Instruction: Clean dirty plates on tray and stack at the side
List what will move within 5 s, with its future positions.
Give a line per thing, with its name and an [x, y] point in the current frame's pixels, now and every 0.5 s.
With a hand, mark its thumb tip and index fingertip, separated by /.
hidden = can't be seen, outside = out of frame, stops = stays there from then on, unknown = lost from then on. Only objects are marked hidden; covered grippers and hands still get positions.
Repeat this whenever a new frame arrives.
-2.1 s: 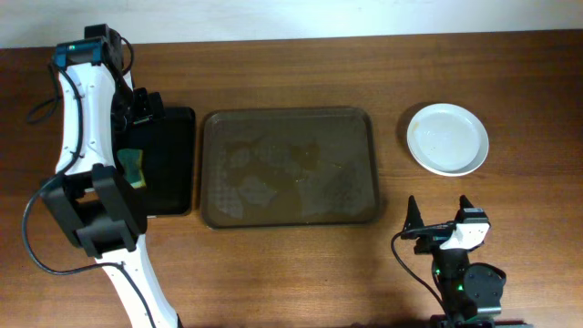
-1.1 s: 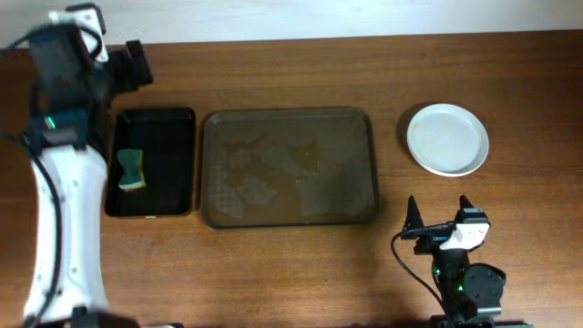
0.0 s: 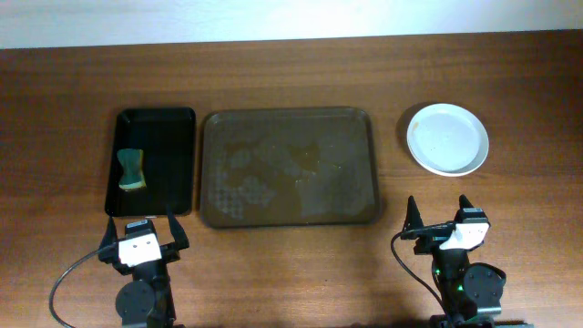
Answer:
light blue plate: [447, 138] [447, 138] [447, 138] [447, 138] [460, 157] [492, 207] [494, 214] [493, 214] [480, 213] [409, 201] [338, 188]
pale pink plate: [447, 141] [447, 141] [447, 141] [447, 141] [459, 159] [490, 208] [492, 215] hidden hidden hidden hidden
teal cloth: hidden hidden hidden hidden [503, 138] [492, 181] [507, 195] [505, 199] [498, 200] [523, 213] [548, 225]
hand on the left: outside outside outside outside [544, 258]/[523, 255] [502, 246]/[481, 243] [501, 253]/[479, 248] [504, 257]/[480, 248] [506, 255]/[483, 243] [510, 234]/[491, 222] [514, 213]/[500, 200]
hand on the right: outside outside outside outside [515, 157]/[504, 131] [491, 200]/[474, 182] [505, 189]/[494, 169] [507, 203]/[498, 180] [494, 237]/[481, 217] outside outside

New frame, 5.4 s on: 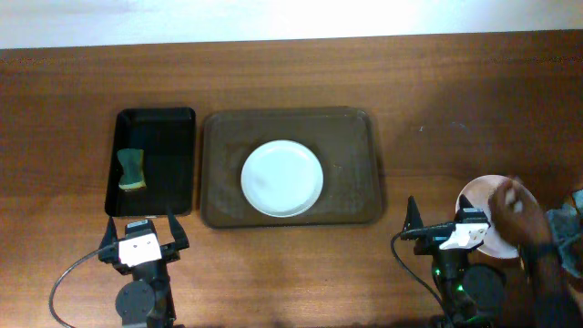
light blue plate: [281, 178] [281, 179] [281, 179] [281, 179] [281, 179] [281, 179] [275, 180] [248, 181] [242, 181] stops
pale pink plate: [498, 217] [498, 217] [498, 218] hidden [501, 225] [501, 228] [473, 217] [351, 170] [331, 120] stops
teal cloth: [568, 235] [526, 224] [524, 219] [498, 207] [490, 194] [505, 206] [564, 245] [562, 238] [562, 239] [530, 235] [542, 276]
hand on the left: [516, 196]/[507, 182] [503, 257]/[479, 248] [503, 256]/[479, 248] [503, 258]/[479, 249] [501, 262]/[478, 251] [498, 265]/[474, 252] [495, 265]/[472, 254] stops
hand on the right: outside [516, 229]/[501, 210] [508, 216]/[488, 193] [494, 234]/[476, 209] [497, 240]/[484, 220] [500, 219]/[490, 200] [493, 194]/[490, 178] [381, 154]/[383, 140] [563, 239]/[552, 215] [496, 253]/[487, 232] [507, 253]/[488, 237]

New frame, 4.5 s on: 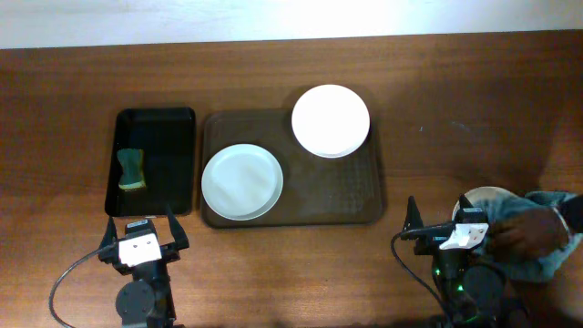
greenish white plate: [495, 227] [495, 226] [498, 234] [487, 228] [472, 209] [393, 197] [342, 195] stops
teal cloth: [530, 235] [542, 276] [533, 228] [501, 184] [548, 256] [547, 262] [548, 262] hidden hidden hidden hidden
hand on the left: [495, 262]/[470, 255] [495, 262]/[470, 255] [495, 264]/[470, 255] [492, 264]/[470, 254] [495, 249]/[472, 250] outside outside outside outside outside outside
hand on the right: [496, 253]/[487, 232] [507, 253]/[488, 237] [519, 237]/[504, 217] [483, 202]/[469, 188] [516, 216]/[514, 214] [431, 190]/[439, 200] [464, 229]/[463, 223] outside outside outside outside

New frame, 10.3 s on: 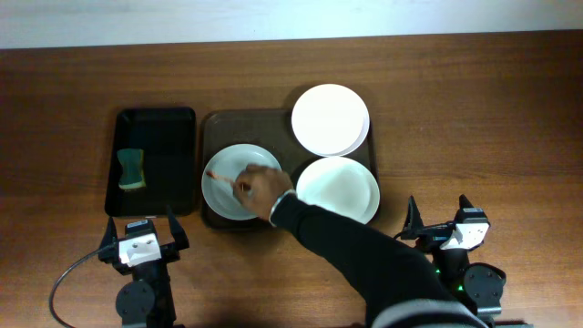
sauce-tipped wooden utensil: [227, 180] [255, 153] [283, 125] [272, 141] [237, 167] [314, 184] [331, 142] [328, 103] hidden hidden hidden
hand on the right: [235, 188]/[240, 180] [262, 164]/[268, 155] [290, 141]/[296, 130] [282, 153]/[285, 142] [252, 169]/[253, 160] [331, 180]/[338, 179] [347, 142]/[352, 138] [343, 108]/[347, 100] outside outside outside

